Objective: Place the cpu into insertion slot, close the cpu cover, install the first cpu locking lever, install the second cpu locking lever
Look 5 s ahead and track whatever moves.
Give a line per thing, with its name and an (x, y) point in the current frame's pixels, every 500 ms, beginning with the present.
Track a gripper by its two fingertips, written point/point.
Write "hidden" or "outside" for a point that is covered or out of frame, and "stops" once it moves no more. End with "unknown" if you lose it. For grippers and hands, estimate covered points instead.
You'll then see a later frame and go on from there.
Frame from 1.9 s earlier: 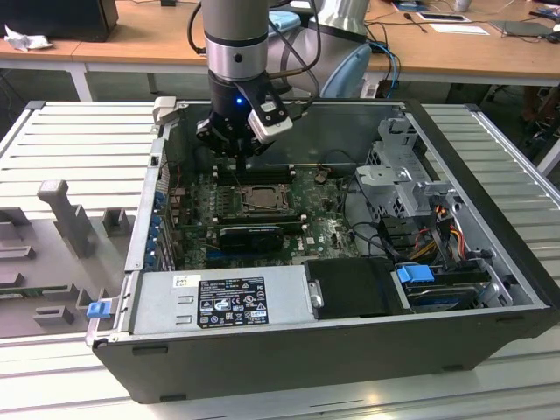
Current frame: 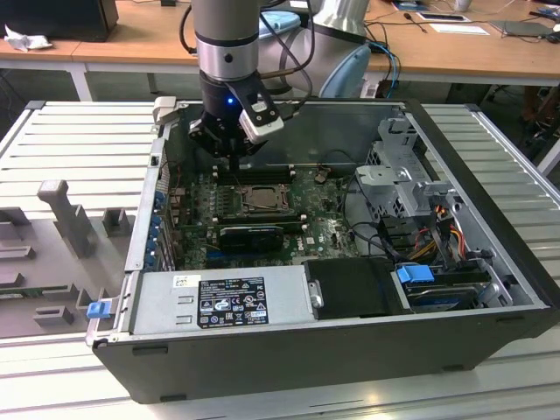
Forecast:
gripper: (235, 174)/(235, 174) (233, 173)/(233, 174) (225, 174)/(225, 174) (221, 173)/(220, 173) (220, 171)/(220, 171) (219, 168)/(219, 168) (219, 165)/(219, 165) (221, 165)/(220, 165) (223, 165)/(222, 165) (226, 165)/(226, 165) (230, 165)/(229, 165)

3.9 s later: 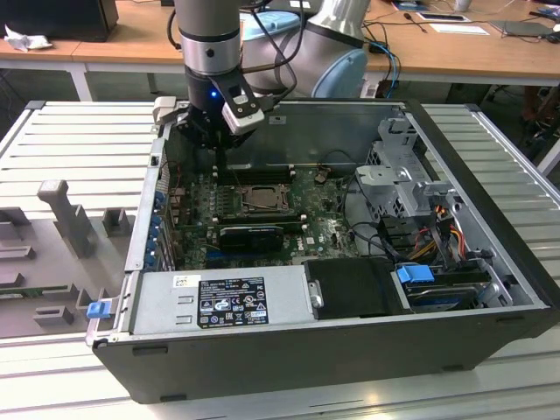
thin metal CPU locking lever: (237, 178) (238, 177) (239, 177) (240, 176) (240, 176) (244, 176) (247, 176) (251, 176) (255, 176) stops
gripper: (222, 165)/(222, 165) (225, 165)/(225, 165) (229, 165)/(228, 165) (232, 165)/(232, 165) (235, 165)/(235, 165) (244, 165)/(244, 165) (248, 164)/(247, 164) (248, 166)/(248, 166) (251, 167)/(250, 167) (254, 170)/(253, 170) (257, 172)/(257, 172)

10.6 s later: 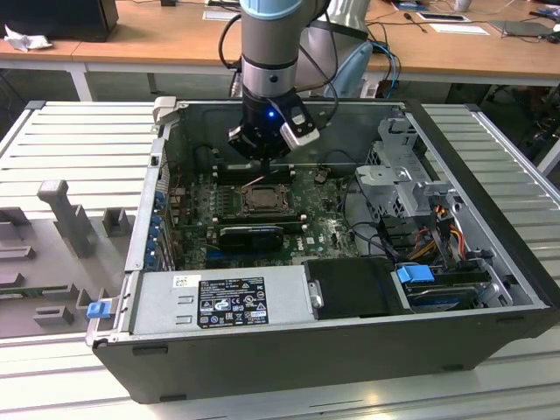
gripper: (265, 174)/(264, 174) (267, 174)/(267, 175) (269, 176)/(268, 176) (270, 179)/(270, 179) stops

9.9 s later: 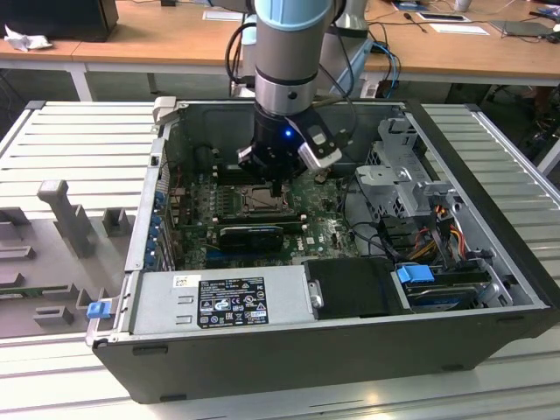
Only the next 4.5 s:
gripper: (276, 195)/(275, 195) (276, 199)/(276, 199) (277, 204)/(276, 204) (267, 206)/(267, 206) (251, 209)/(251, 209) (246, 213)/(245, 213) (240, 212)/(240, 212) stops

